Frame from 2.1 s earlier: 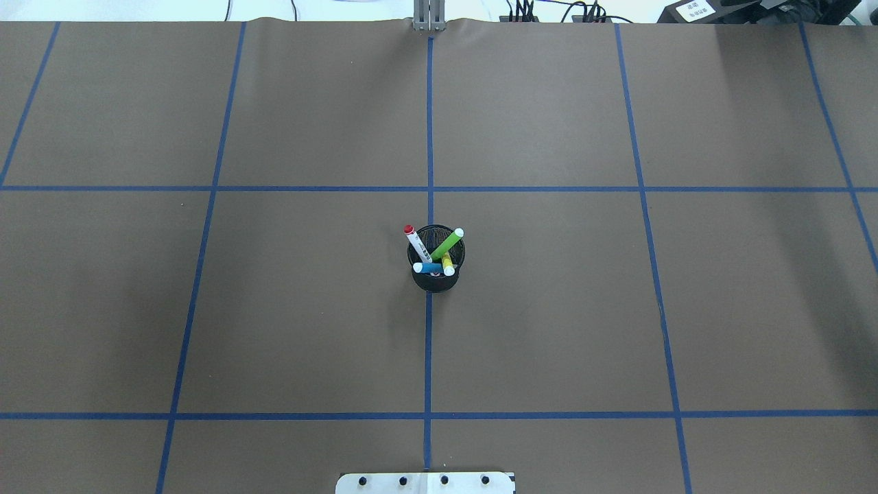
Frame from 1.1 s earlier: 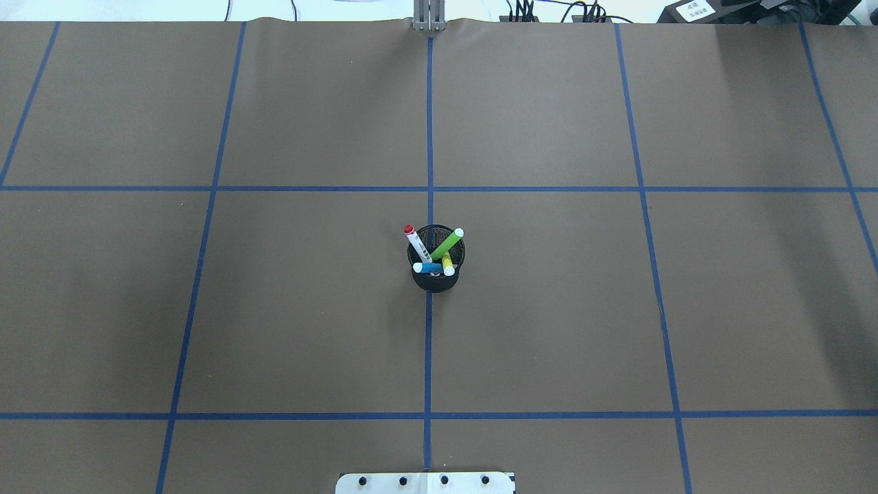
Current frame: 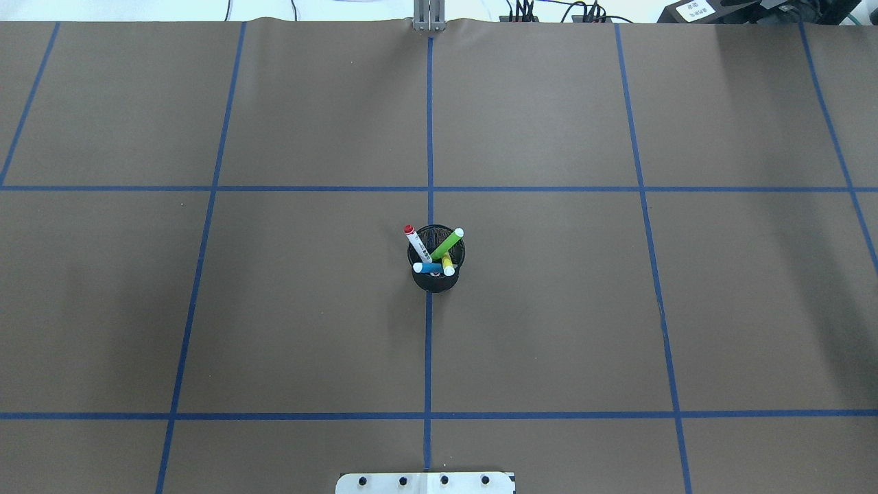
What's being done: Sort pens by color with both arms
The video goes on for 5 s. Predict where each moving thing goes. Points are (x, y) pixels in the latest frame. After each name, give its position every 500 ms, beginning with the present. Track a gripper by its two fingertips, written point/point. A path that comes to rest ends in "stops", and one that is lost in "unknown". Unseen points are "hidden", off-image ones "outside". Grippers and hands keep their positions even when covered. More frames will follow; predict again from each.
robot's right gripper: outside outside outside outside outside outside outside outside (867, 125)/outside (707, 118)/(769, 135) (563, 176)/(624, 200)

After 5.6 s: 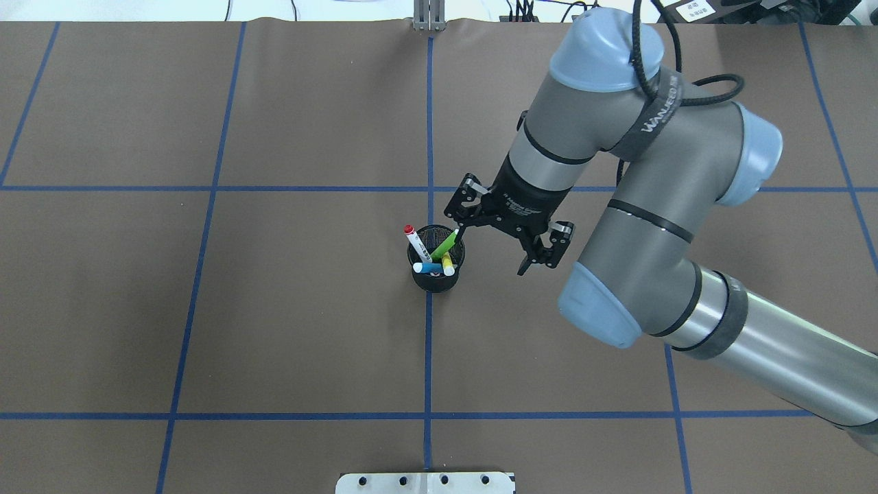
blue pen: (431, 268) (431, 268) (431, 268) (431, 268) (431, 268) (431, 268) (431, 268) (431, 268) (430, 267) (428, 266) (424, 244)
robot's right gripper: (463, 239)/(521, 267) (404, 248)/(454, 278) (395, 247)/(427, 272) (397, 245)/(427, 271) (402, 249)/(430, 273) (409, 252)/(434, 274) (410, 255)/(434, 275) (405, 260)/(428, 279) (408, 261)/(430, 279) (413, 263)/(427, 274) (411, 250)/(419, 257)

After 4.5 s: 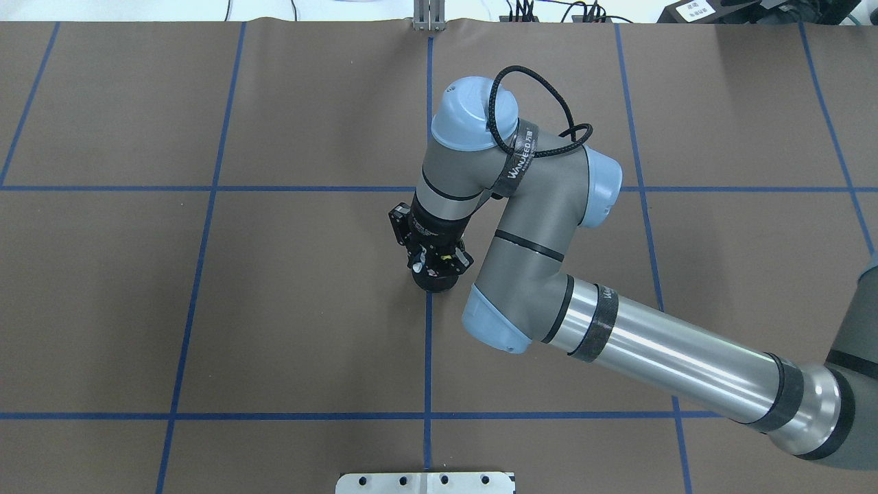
blue pen: (428, 266) (424, 245) (421, 224) (417, 202) (463, 120) (480, 82) hidden hidden (481, 104) stops
yellow pen: (446, 262) (441, 255) (435, 249) (430, 242) stops
robot's right gripper: (413, 263)/(428, 274) (411, 250)/(419, 257) (405, 245)/(415, 254) (407, 203)/(417, 211) (450, 127)/(462, 131) (481, 77)/(491, 78) (487, 86)/(496, 86) (480, 110)/(489, 109) (481, 117)/(489, 116) (468, 121)/(502, 117) (468, 92)/(514, 87)

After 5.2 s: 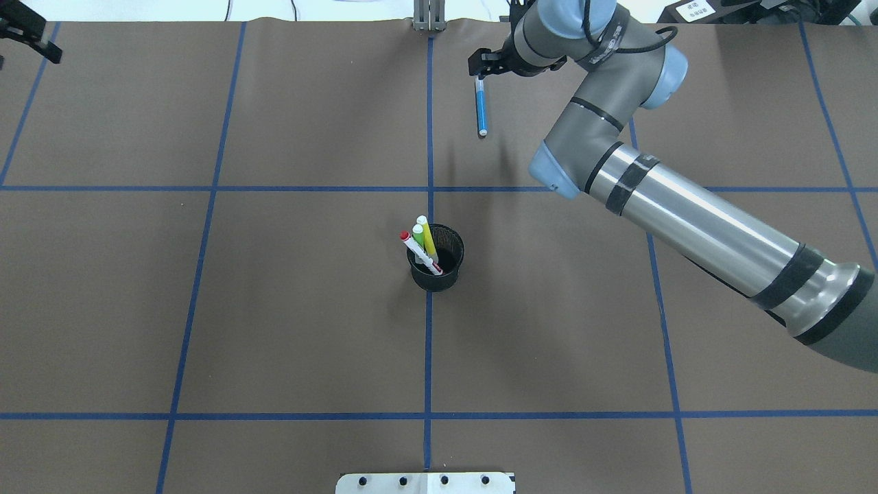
robot's left gripper: (2, 66)/(56, 60) (153, 124)/(205, 109) (265, 181)/(318, 164) (344, 236)/(396, 230) (376, 237)/(426, 238) (384, 231)/(427, 233) (388, 236)/(424, 240) (396, 249)/(425, 252) (400, 248)/(421, 251) (401, 248)/(417, 250) (411, 248)/(411, 248)
robot's right gripper: (482, 76)/(528, 73) (516, 74)/(566, 70) (553, 90)/(605, 88) (575, 107)/(628, 108) (579, 112)/(631, 113) stops

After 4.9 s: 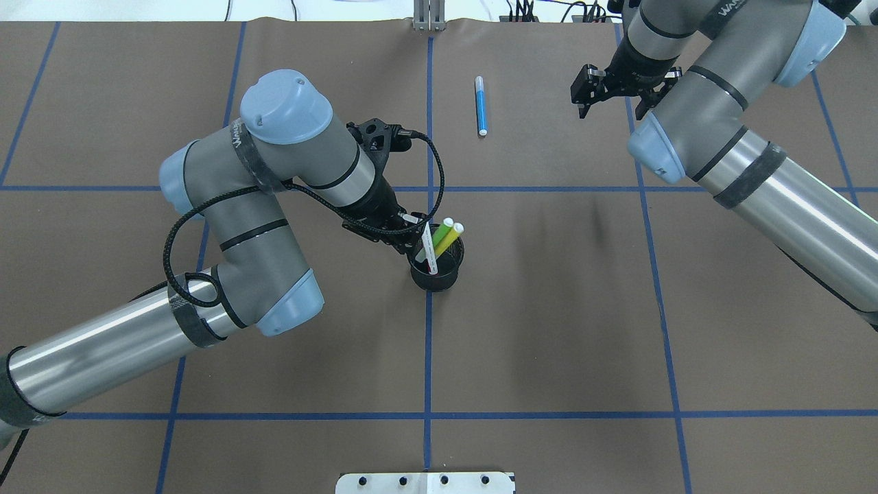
yellow pen: (443, 246) (442, 253) (441, 260) stops
robot's left gripper: (408, 248)/(412, 249) (411, 247)/(413, 248) (404, 236)/(436, 239) (426, 207)/(464, 208) (413, 203)/(452, 203) (407, 206)/(443, 206) (411, 210)/(440, 210) (413, 217)/(438, 217) (417, 225)/(438, 226) (418, 228)/(436, 229) (420, 229)/(432, 229)
robot's right gripper: (583, 115)/(635, 116) (584, 113)/(635, 114) (584, 112)/(636, 113) (587, 114)/(639, 115) (592, 120)/(643, 121) (592, 132)/(643, 132) stops

